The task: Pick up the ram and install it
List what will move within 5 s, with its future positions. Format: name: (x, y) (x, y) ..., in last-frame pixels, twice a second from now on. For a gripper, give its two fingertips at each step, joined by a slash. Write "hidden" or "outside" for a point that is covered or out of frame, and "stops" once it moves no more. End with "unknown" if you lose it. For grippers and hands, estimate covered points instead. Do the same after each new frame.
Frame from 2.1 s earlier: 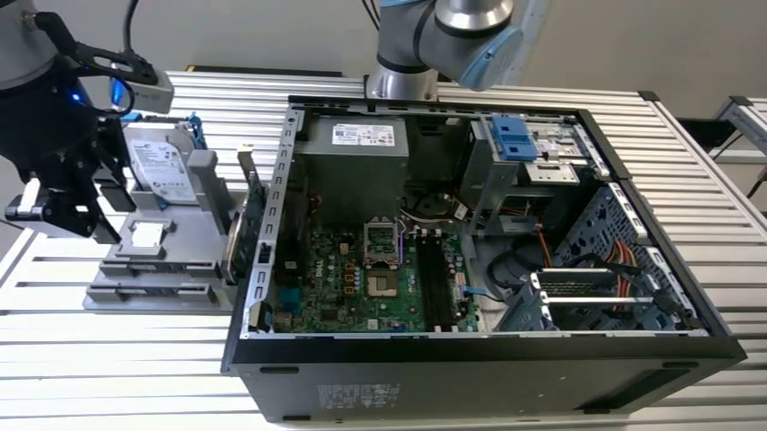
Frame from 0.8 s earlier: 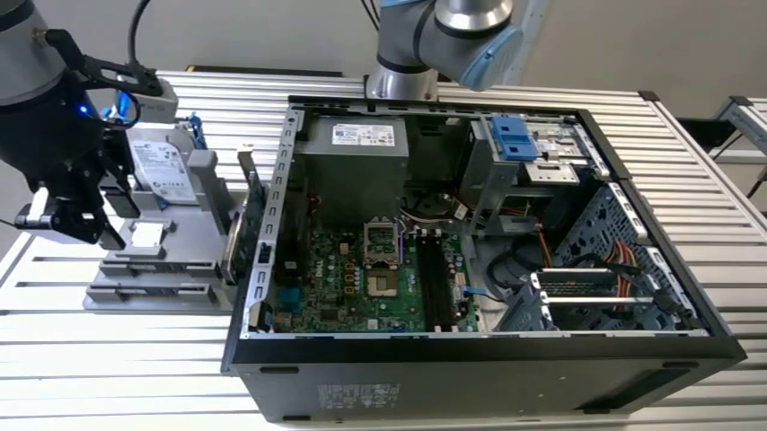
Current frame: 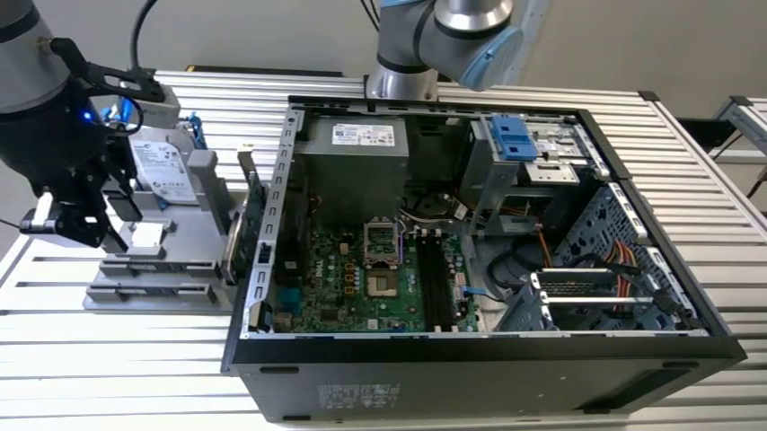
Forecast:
gripper: (134, 196)/(102, 262) (135, 198)/(104, 264) (136, 201)/(106, 266) (137, 203)/(107, 267) (138, 205)/(109, 269) (139, 207)/(111, 271) (140, 209)/(112, 273) (142, 211)/(114, 275) (143, 213)/(115, 277) stops

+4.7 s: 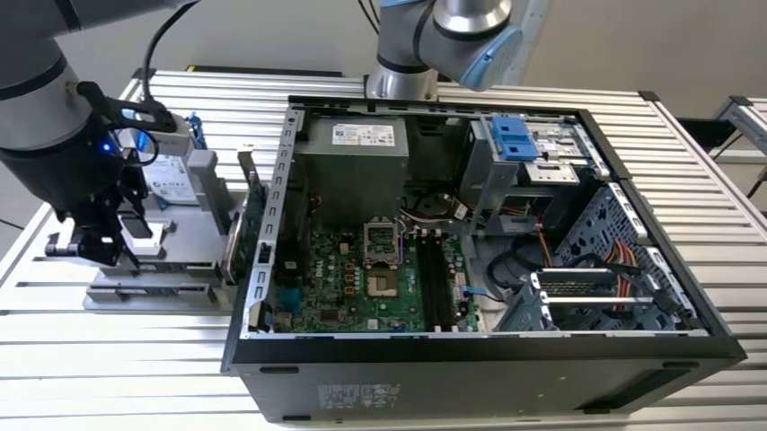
gripper: (144, 215)/(117, 279) (146, 217)/(119, 281) (147, 219)/(120, 282) (148, 221)/(122, 284) (149, 222)/(123, 285) (150, 224)/(124, 287) (151, 227)/(126, 290) (152, 229)/(128, 291) (153, 231)/(129, 293) stops

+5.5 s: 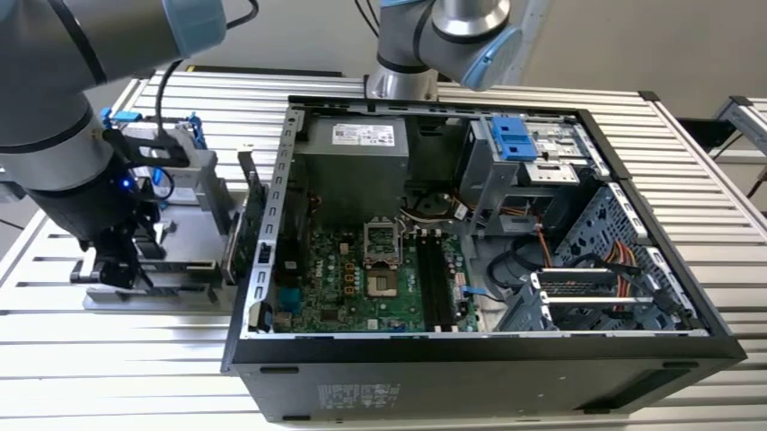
gripper: (156, 237)/(132, 299) (156, 241)/(132, 304) (156, 243)/(133, 306) (157, 246)/(133, 309) (158, 248)/(135, 311) (159, 250)/(136, 312) stops

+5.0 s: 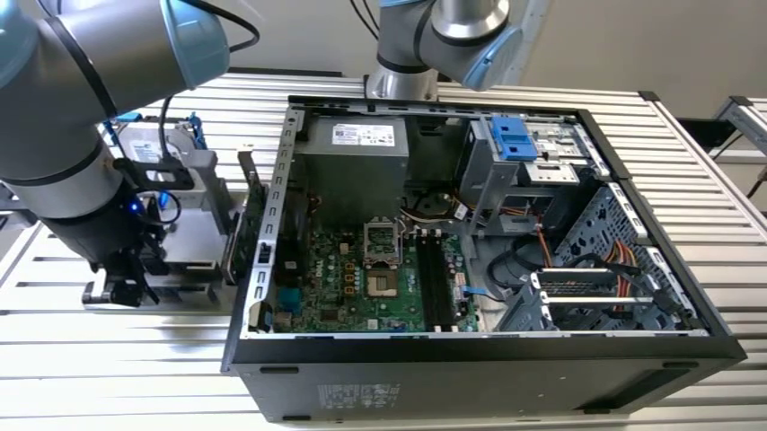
gripper: (160, 254)/(139, 317) (160, 254)/(140, 317) (155, 289)/(155, 289) stops

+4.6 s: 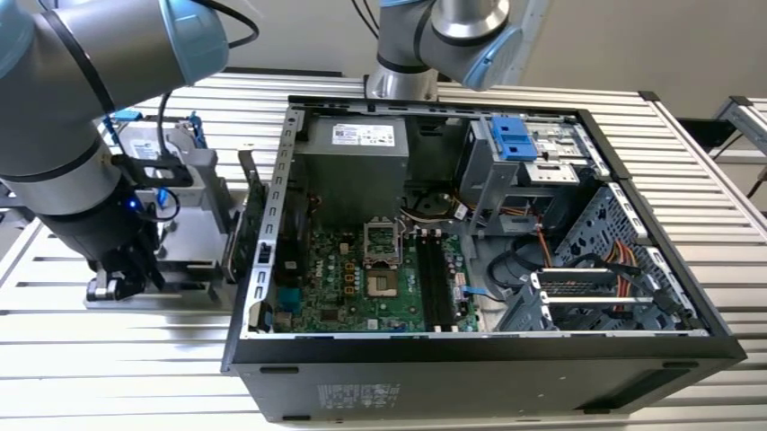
RAM stick: (149, 289) (147, 287) (146, 286) (144, 284) (144, 283) (144, 283) (144, 282) (143, 282) (142, 281) stops

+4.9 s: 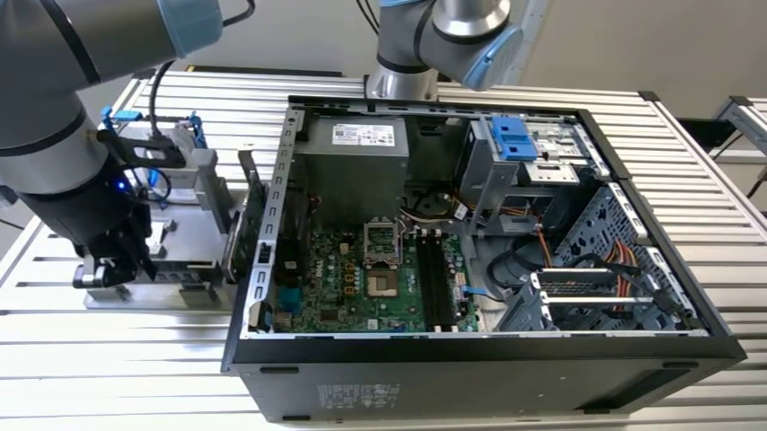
RAM stick: (139, 277) (139, 277) (139, 276) (137, 275) (135, 273) (134, 271) (132, 269) (130, 267) stops
gripper: (146, 277)/(146, 277) (145, 276)/(145, 276) (145, 276)/(145, 276) (144, 275)/(144, 275) (143, 273)/(143, 273) (141, 270)/(141, 270) (140, 268)/(140, 268) (139, 266)/(139, 266) stops

